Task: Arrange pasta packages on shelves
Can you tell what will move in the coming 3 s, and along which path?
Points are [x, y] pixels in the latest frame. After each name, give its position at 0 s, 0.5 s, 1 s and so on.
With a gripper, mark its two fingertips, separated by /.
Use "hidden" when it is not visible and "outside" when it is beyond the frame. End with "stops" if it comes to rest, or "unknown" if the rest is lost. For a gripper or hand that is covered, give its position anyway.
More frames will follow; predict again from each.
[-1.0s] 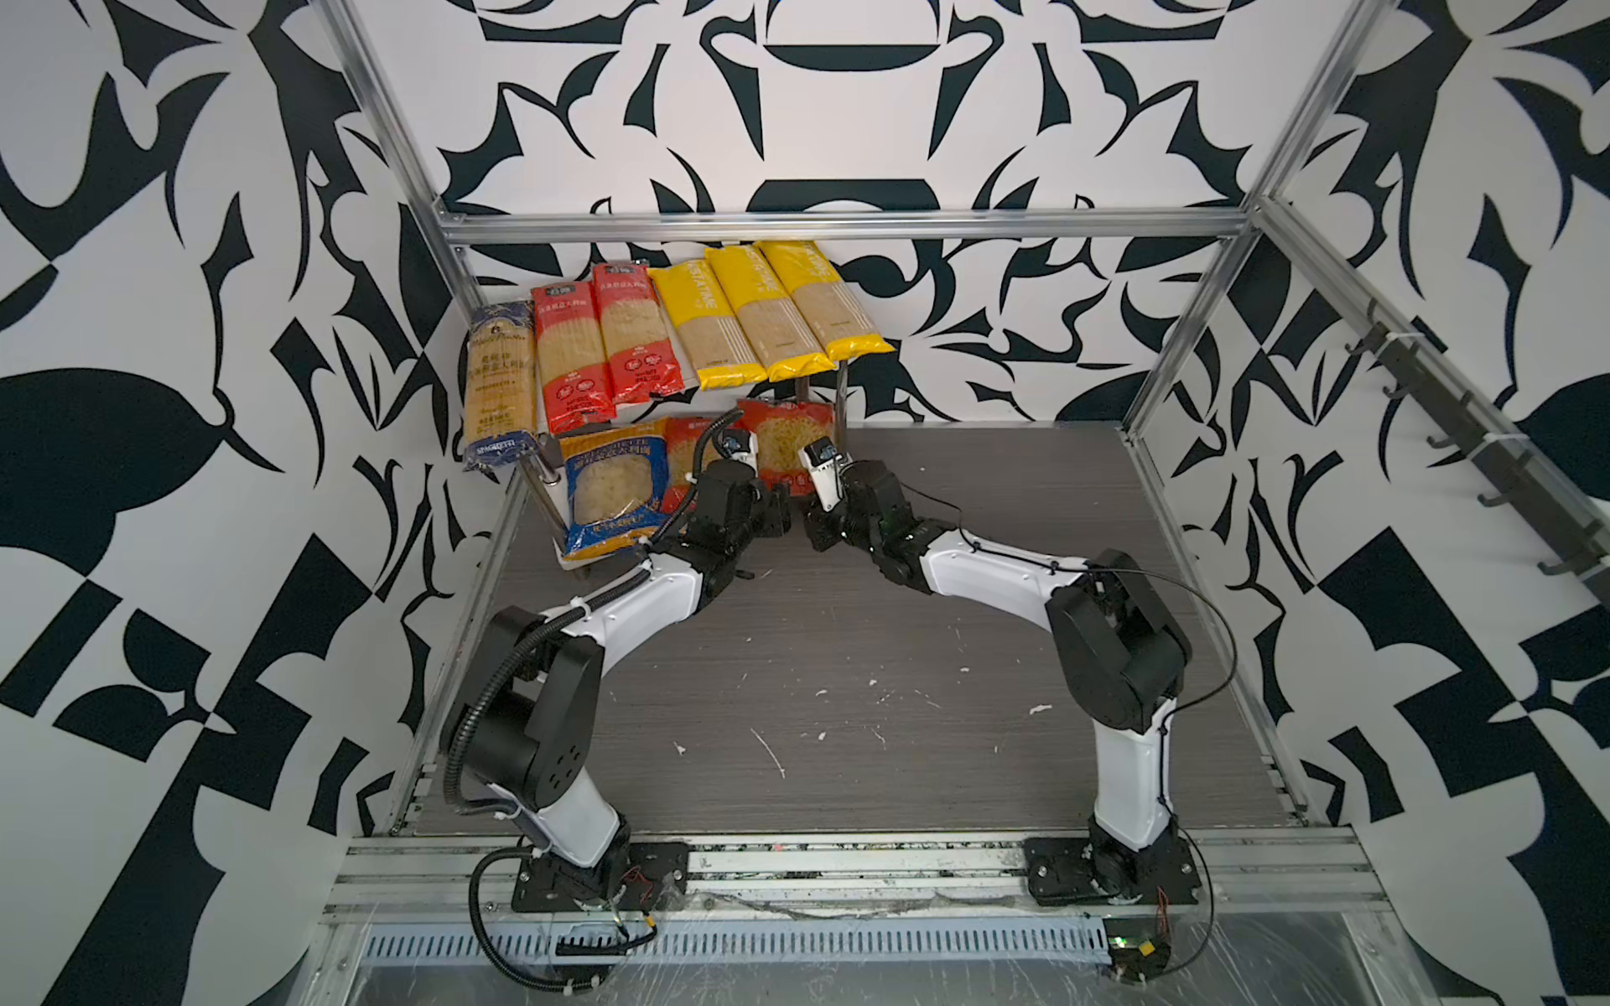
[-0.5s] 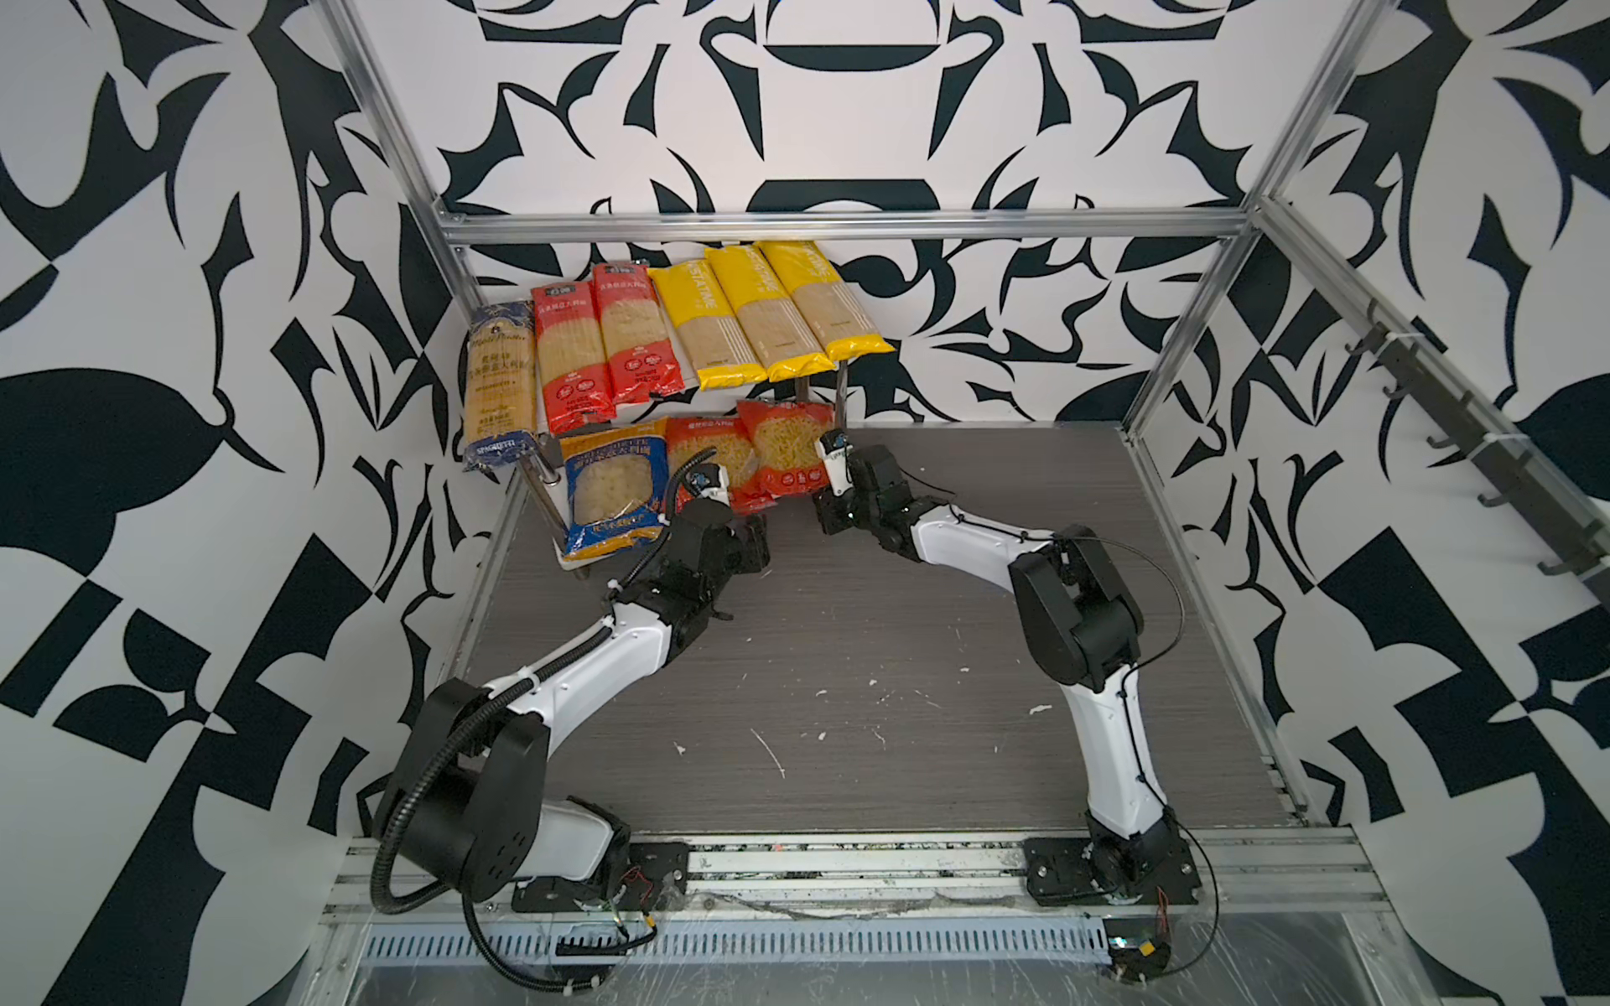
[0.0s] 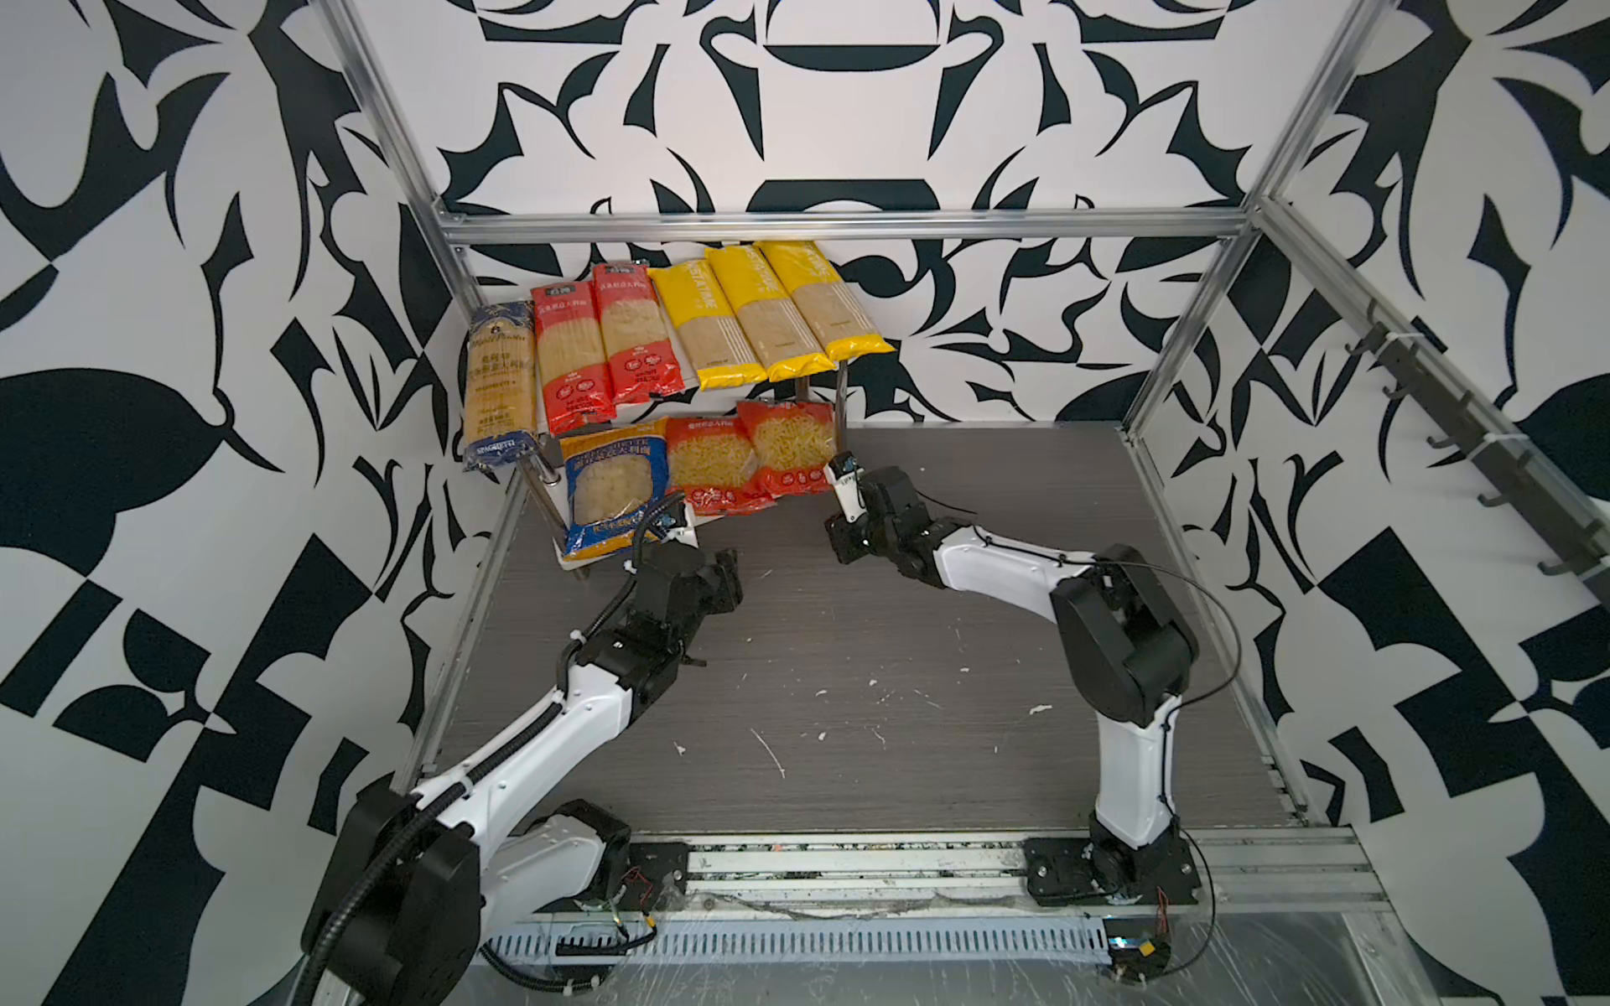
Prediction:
left gripper: [722, 568]/[734, 578] [645, 587]/[664, 591] [597, 597]/[621, 596] [593, 594]/[620, 591] [589, 591]/[619, 586] [572, 594]/[629, 583] [561, 596]/[634, 581]
right gripper: [833, 536]/[840, 523] [947, 553]/[960, 547] [1020, 569]/[1036, 567] [1029, 584]/[1046, 583] [1039, 599]/[1056, 599] [1027, 593]/[1075, 594] [1016, 591]/[1094, 594]

